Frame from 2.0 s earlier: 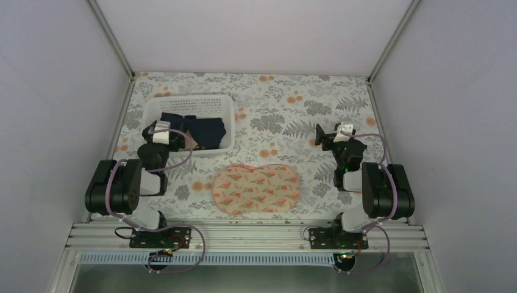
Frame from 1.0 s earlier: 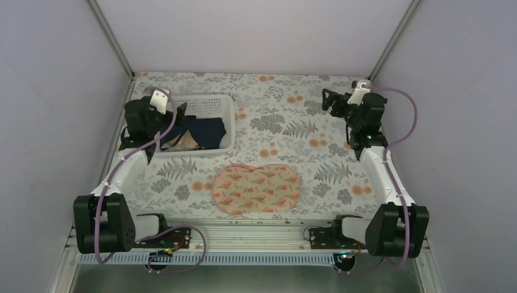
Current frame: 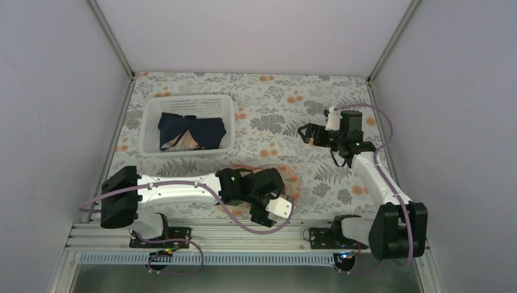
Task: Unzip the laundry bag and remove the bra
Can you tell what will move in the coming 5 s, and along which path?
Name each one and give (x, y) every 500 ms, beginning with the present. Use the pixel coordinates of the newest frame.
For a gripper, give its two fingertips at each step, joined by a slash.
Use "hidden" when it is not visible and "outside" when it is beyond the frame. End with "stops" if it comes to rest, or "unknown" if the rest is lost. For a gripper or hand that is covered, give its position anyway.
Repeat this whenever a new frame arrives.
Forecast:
peach patterned mesh laundry bag: (256, 189) (256, 189) (258, 183) (256, 169) (247, 158) (246, 159) (246, 159) (248, 161) (242, 164) (236, 162) (234, 162)
robot's left gripper: (284, 193)/(275, 220) (275, 194)/(270, 219) (274, 196)/(274, 197) (270, 158)/(270, 159) (261, 140)/(261, 141) (261, 142)/(261, 143) (261, 142)/(262, 143) (261, 147)/(261, 148) (251, 151)/(253, 164) (251, 154)/(255, 168) (250, 158)/(250, 159)
robot's right gripper: (299, 130)/(317, 133) (298, 132)/(317, 135) (296, 134)/(313, 137) (303, 110)/(321, 111) (292, 124)/(304, 115) (278, 146)/(287, 135) (278, 139)/(279, 137) (286, 134)/(286, 134) (271, 148)/(271, 147) (258, 156)/(258, 156) (265, 151)/(265, 151)

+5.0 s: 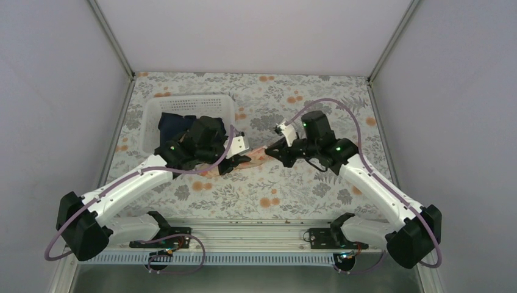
peach patterned mesh laundry bag: (234, 162) (240, 157) (246, 158) (249, 157) (253, 155) (261, 153) (260, 168) (255, 171) (255, 170) (251, 159) (242, 169)
robot's left gripper: (250, 158)/(250, 159) (245, 152)/(246, 153) (245, 151)/(248, 173) (252, 150)/(255, 163) (251, 153)/(252, 154) (238, 149)/(242, 162) (245, 153)/(248, 166) (245, 152)/(248, 167) (245, 158)/(245, 159) (236, 153)/(236, 154) (228, 156)/(232, 171)
robot's right gripper: (267, 151)/(267, 150) (278, 146)/(278, 146) (268, 152)/(268, 152) (262, 156)/(262, 156) (273, 147)/(273, 147) (274, 151)/(274, 151) (258, 161)/(258, 161) (256, 165)/(256, 165) (259, 162)/(259, 162) (274, 150)/(274, 150) (263, 159)/(264, 159)

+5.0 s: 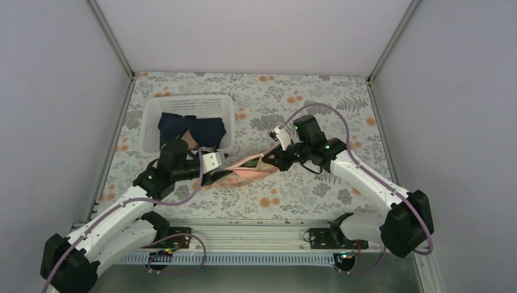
peach patterned mesh laundry bag: (242, 169) (247, 174) (246, 174) (246, 174) (242, 174) (236, 178) stops
olive green bra: (246, 166) (244, 172) (241, 176) (240, 176) hidden hidden hidden hidden hidden hidden hidden
robot's left gripper: (228, 156)/(232, 171) (242, 155)/(244, 182) (246, 150)/(254, 168) (250, 159)/(252, 165) (245, 161)/(246, 162) (237, 159)/(239, 174) (248, 153)/(253, 174) (252, 156)/(257, 167) (257, 164)/(257, 165) (258, 172)/(258, 173) (256, 175)/(256, 177)
robot's right gripper: (264, 159)/(264, 159) (256, 161)/(256, 161) (254, 160)/(254, 160) (254, 160)/(254, 159) (274, 145)/(274, 145) (269, 156)/(269, 155) (256, 159)/(257, 159) (257, 160)/(257, 160) (269, 155)/(269, 155) (283, 156)/(284, 156) (281, 165)/(281, 165)

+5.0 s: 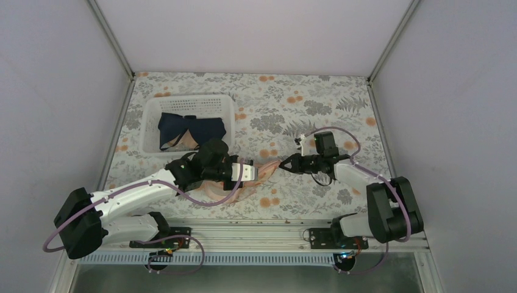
peach patterned mesh laundry bag: (233, 181) (231, 179) (230, 180) (231, 182) (234, 185) (238, 188) (241, 194) stops
robot's left gripper: (256, 175)/(256, 177) (255, 172)/(255, 174) (254, 170)/(254, 171) (256, 172)/(256, 173) (253, 180)/(253, 181) (258, 186)/(255, 201) (243, 146)/(251, 174) (179, 122)/(199, 127) (175, 154)/(193, 146) (182, 174)/(199, 165) (192, 184)/(206, 176)
robot's right gripper: (281, 165)/(281, 165) (279, 168)/(279, 168) (277, 172)/(277, 172) (275, 173)/(275, 173) (278, 163)/(288, 165) (283, 144)/(301, 145) (258, 152)/(274, 144) (232, 200)/(246, 177) (228, 208)/(239, 184) (231, 203)/(241, 180) (235, 196)/(246, 176)

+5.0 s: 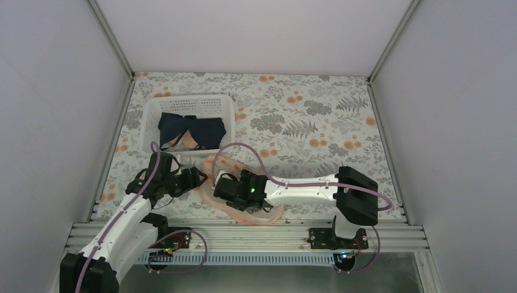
peach patterned mesh laundry bag: (241, 192) (243, 190) (247, 185) (251, 182) (252, 178) (253, 175) stops
olive green bra: (243, 189) (243, 189) (243, 186) (243, 186) (243, 186) (244, 184) (246, 181) stops
robot's left gripper: (192, 184)/(206, 177) (193, 181)/(207, 173) (194, 178)/(208, 170) (203, 149)/(215, 153) (224, 163)/(222, 186) (224, 181)/(214, 200) (227, 180)/(219, 197) (232, 179)/(223, 194) (230, 178)/(223, 189) (229, 180)/(225, 186) (227, 183)/(227, 184)
robot's right gripper: (235, 196)/(245, 176) (247, 176)/(262, 159) (264, 159)/(286, 147) (279, 141)/(302, 137) (261, 154)/(278, 145) (242, 218)/(258, 198) (248, 211)/(262, 196) (248, 213)/(259, 193) (246, 213)/(258, 193) (248, 212)/(253, 188) (253, 217)/(253, 194)

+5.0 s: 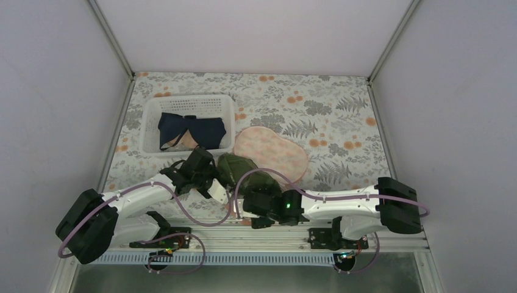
olive green bra: (248, 178) (246, 177) (234, 169) (225, 156) (206, 142) (189, 136) (189, 133) (189, 129) (190, 130) stops
robot's left gripper: (227, 183)/(227, 184) (228, 182)/(227, 183) (227, 166)/(227, 167) (207, 149)/(208, 151) (171, 133)/(172, 135) (168, 132)/(168, 133) (169, 127)/(170, 128) (170, 110)/(172, 111) (165, 106)/(172, 112) (156, 72)/(173, 81) (203, 125)/(220, 137)
robot's right gripper: (253, 217)/(253, 194) (253, 208)/(253, 197) (251, 186)/(251, 185) (233, 160)/(234, 160) (203, 131)/(203, 131) (203, 132)/(203, 132) (206, 124)/(207, 123) (208, 111)/(212, 105) (211, 102)/(221, 92) (290, 87)/(314, 85) (296, 138)/(317, 138)

